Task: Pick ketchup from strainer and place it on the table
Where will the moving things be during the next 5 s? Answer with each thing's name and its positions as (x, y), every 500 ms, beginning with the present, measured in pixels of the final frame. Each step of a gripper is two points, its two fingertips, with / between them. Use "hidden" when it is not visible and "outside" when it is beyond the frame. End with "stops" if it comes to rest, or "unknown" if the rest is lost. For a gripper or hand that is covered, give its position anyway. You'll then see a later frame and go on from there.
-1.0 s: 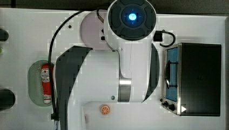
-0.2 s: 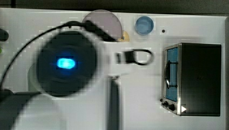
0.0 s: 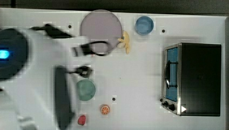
red ketchup bottle: hidden (48, 82) (48, 82) (48, 82) (48, 82) (44, 80) (37, 77) (57, 66) (90, 53) (117, 43) (130, 60)
gripper: (84, 69)/(61, 58) (42, 88)/(22, 87) (35, 86)/(15, 87) (50, 83)/(34, 84) (55, 84)/(41, 85) (53, 84)/(42, 84) (41, 83)/(28, 81) (33, 78)/(19, 76) (75, 59)/(62, 54) (126, 52)/(115, 46) (133, 60)/(122, 55)

